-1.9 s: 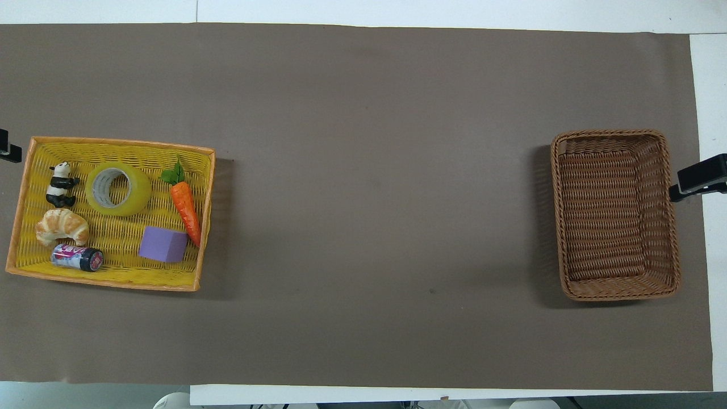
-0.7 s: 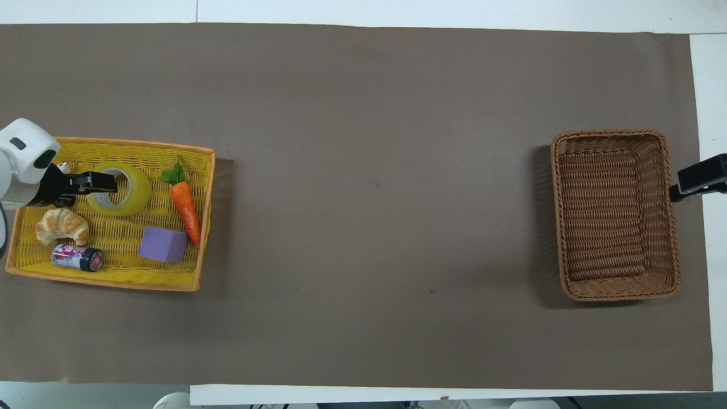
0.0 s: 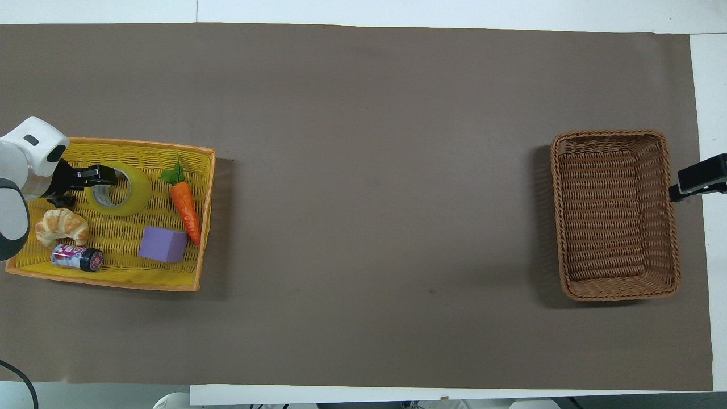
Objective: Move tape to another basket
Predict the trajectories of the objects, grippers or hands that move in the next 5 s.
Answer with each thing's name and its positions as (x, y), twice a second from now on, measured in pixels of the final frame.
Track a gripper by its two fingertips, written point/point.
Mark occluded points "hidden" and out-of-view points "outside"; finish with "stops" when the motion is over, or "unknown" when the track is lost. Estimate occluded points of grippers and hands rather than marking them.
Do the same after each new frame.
yellow tape roll: (118, 189) (118, 189) (120, 181) (129, 140) (211, 116) (312, 102) (334, 99) (332, 106) (331, 114) stops
robot's left gripper: (111, 176)/(80, 182) (109, 176)/(79, 182) (115, 181)/(97, 185) (94, 168)/(84, 171) (205, 132)/(195, 137) (317, 112)/(307, 119) (319, 115)/(310, 122) (320, 121)/(310, 128) (318, 128)/(309, 135) stops
robot's right gripper: outside/(674, 194) outside/(674, 194) outside/(674, 194) outside/(674, 194) outside/(674, 194) (695, 189)/(643, 188) (538, 144)/(510, 133) (412, 130)/(385, 112) (393, 123)/(368, 99) (374, 125)/(347, 102) (359, 124)/(341, 110)

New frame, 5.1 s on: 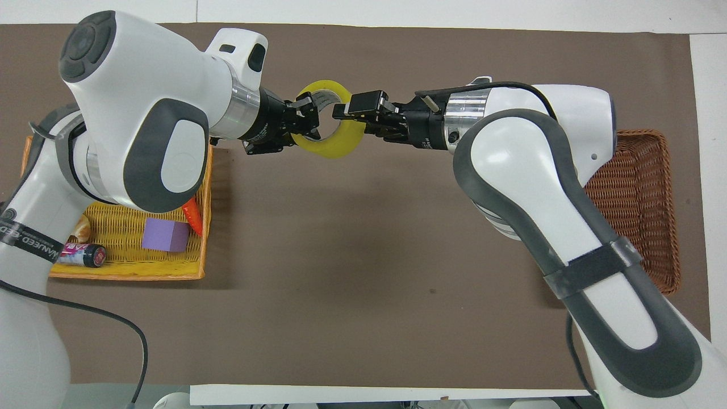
yellow tape roll: (327, 118) (326, 119) (346, 115) (493, 130) (616, 201) (610, 226) (604, 233) (607, 227) stops
robot's left gripper: (315, 132)/(305, 138) (316, 130)/(301, 140) (213, 105)/(167, 131) (38, 135)/outside (22, 147)/outside (13, 151)/outside (3, 155)/outside (31, 169)/outside (21, 146)/outside (18, 151)/outside outside
robot's right gripper: (356, 124)/(339, 112) (356, 125)/(339, 113) (367, 123)/(351, 111) (506, 129)/(499, 119) (640, 202)/(639, 199) (624, 225)/(621, 226) (622, 228)/(617, 230) (652, 211)/(636, 221) (704, 182)/(667, 194) outside/(682, 183) outside/(679, 173)

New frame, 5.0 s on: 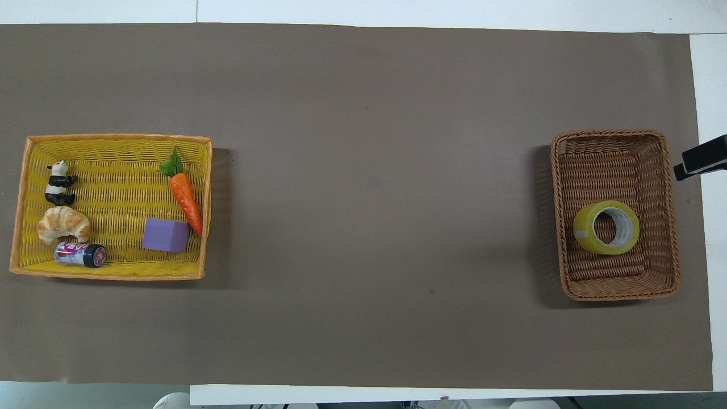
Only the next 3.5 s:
robot's left gripper: outside outside outside outside (18, 140)/outside (15, 137)/outside (27, 131)/outside (45, 135)/outside
robot's right gripper: outside/(681, 173) outside/(690, 177) outside/(696, 178) stops

